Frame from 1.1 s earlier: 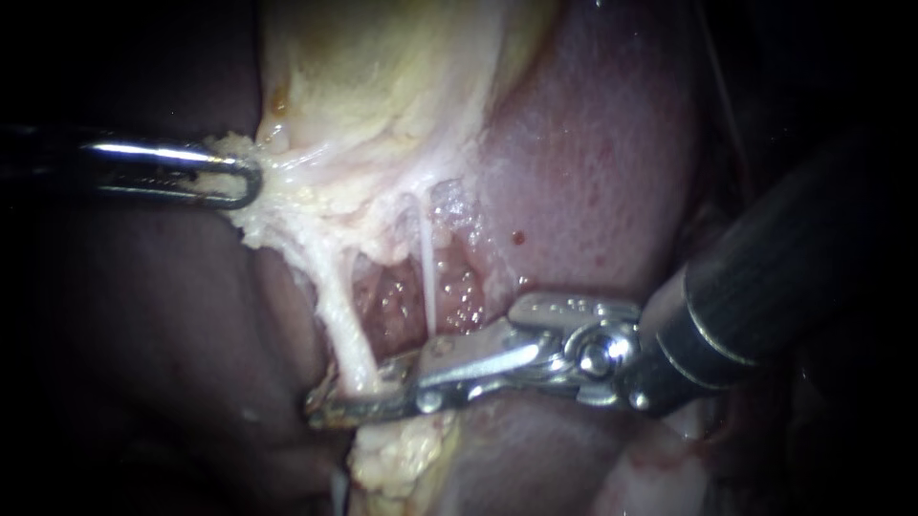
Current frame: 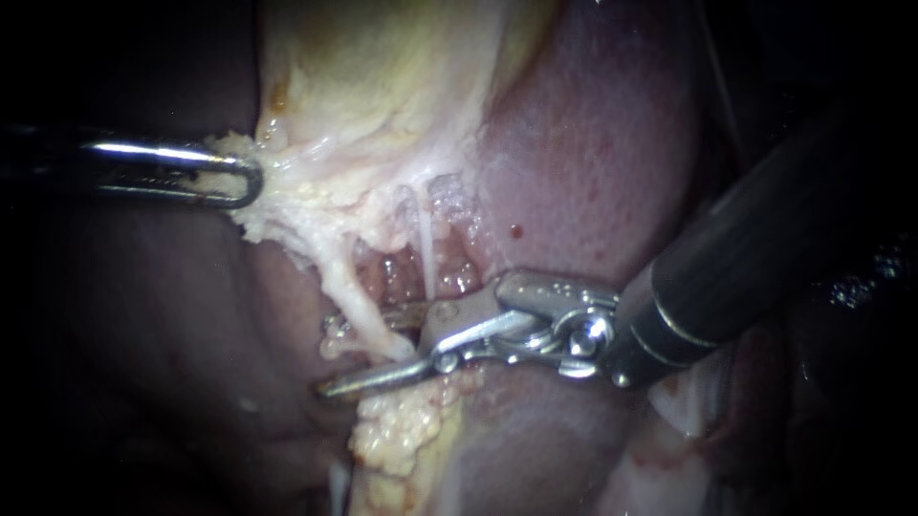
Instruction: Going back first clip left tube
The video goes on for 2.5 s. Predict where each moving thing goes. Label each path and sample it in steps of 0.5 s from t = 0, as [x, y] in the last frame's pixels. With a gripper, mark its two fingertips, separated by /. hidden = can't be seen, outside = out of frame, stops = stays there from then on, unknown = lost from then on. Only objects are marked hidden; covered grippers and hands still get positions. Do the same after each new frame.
white surgical clip: [359, 361] [384, 347] [373, 357] [386, 360] [399, 362] [407, 364]
yellowish gallbladder: [387, 109] [386, 109] [384, 109] [402, 110] [420, 111] [430, 112]
thick whitish duct: [359, 310] [351, 308] [343, 307] [365, 308] [388, 310] [402, 311]
left gripper: [262, 183]/[257, 175] [260, 186]/[254, 178] [257, 186]/[251, 178] [292, 195]/[286, 185] [326, 203]/[321, 192] [347, 208]/[341, 196]
right gripper: [324, 328]/[317, 390] [377, 300]/[376, 377] [458, 284]/[462, 371] [491, 273]/[498, 363] [524, 262]/[534, 355] [544, 255]/[555, 350]

